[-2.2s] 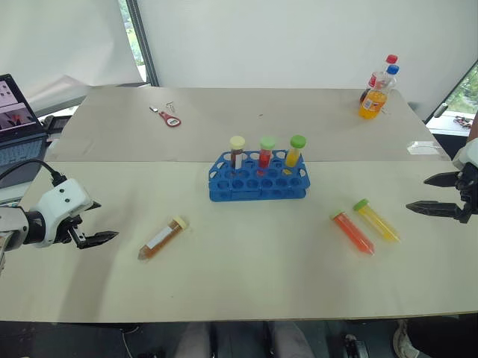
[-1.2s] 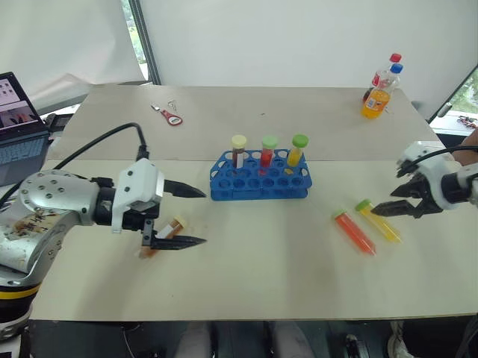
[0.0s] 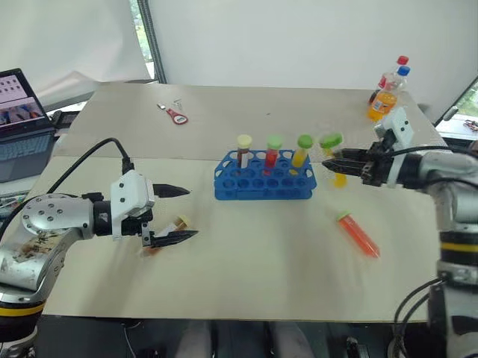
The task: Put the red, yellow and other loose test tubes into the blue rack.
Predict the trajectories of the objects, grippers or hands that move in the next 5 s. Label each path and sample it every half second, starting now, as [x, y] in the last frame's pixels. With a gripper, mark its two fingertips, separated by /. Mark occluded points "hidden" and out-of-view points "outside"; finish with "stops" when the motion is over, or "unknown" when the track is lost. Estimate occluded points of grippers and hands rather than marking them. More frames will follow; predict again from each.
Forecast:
yellow test tube with green cap: [335, 160] [311, 160] [304, 160] [302, 160] [303, 166] [302, 175] [302, 175] [304, 175] [302, 175] hidden hidden
red test tube with green cap: [358, 234] [358, 234] [357, 233] [356, 233] [356, 233] [355, 233] [355, 233] [358, 233] [345, 225] [283, 175] [271, 161]
left gripper: [199, 231]/[190, 192] [212, 226]/[204, 185] [216, 224]/[209, 182] [219, 219]/[211, 178] [225, 211]/[214, 171] [225, 212]/[214, 173] [218, 239]/[213, 198] [216, 272]/[218, 227] [215, 268]/[214, 224] [207, 243]/[199, 201] [208, 235]/[198, 195]
right gripper: [321, 163]/[332, 153] [300, 159]/[312, 151] [292, 158]/[305, 151] [291, 156]/[306, 152] [290, 160]/[311, 155] [303, 180]/[328, 164] [335, 210]/[359, 190] [346, 231]/[364, 215] [332, 225]/[344, 213] [273, 173]/[287, 164] [262, 157]/[278, 152]

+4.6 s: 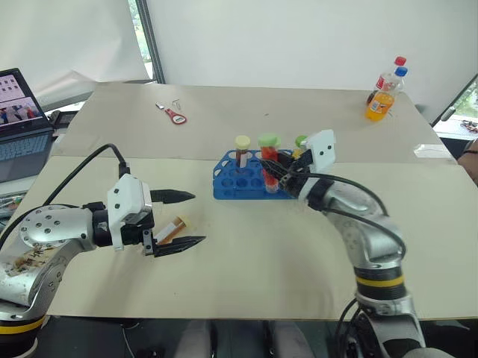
yellow test tube with green cap: hidden hidden hidden [301, 172] [304, 171] [308, 172] [308, 172] [311, 172] stops
red test tube with green cap: [270, 163] [272, 160] [272, 169] [272, 174] [274, 174] [278, 174] [278, 174] [281, 173] stops
brown test tube with cream cap: [165, 236] [165, 236] [164, 236] [163, 237] [165, 236] [167, 234] [162, 228] [227, 177] [259, 158] [262, 160] [259, 164]
left gripper: [206, 237]/[196, 196] [208, 235]/[198, 195] [213, 223]/[199, 187] [199, 224]/[184, 192] [175, 238]/[161, 210] [187, 236]/[173, 214] [182, 229]/[176, 216] [245, 172]/[233, 160] [275, 151]/[261, 141] [277, 152]/[263, 144] [273, 158]/[257, 150]
right gripper: [260, 160]/[275, 152] [263, 156]/[279, 152] [261, 165]/[282, 160] [265, 182]/[286, 170] [271, 217]/[286, 193] [273, 239]/[281, 211] [280, 232]/[288, 202] [296, 230]/[309, 202] [304, 232]/[321, 205] [308, 232]/[327, 206] [314, 218]/[338, 198]

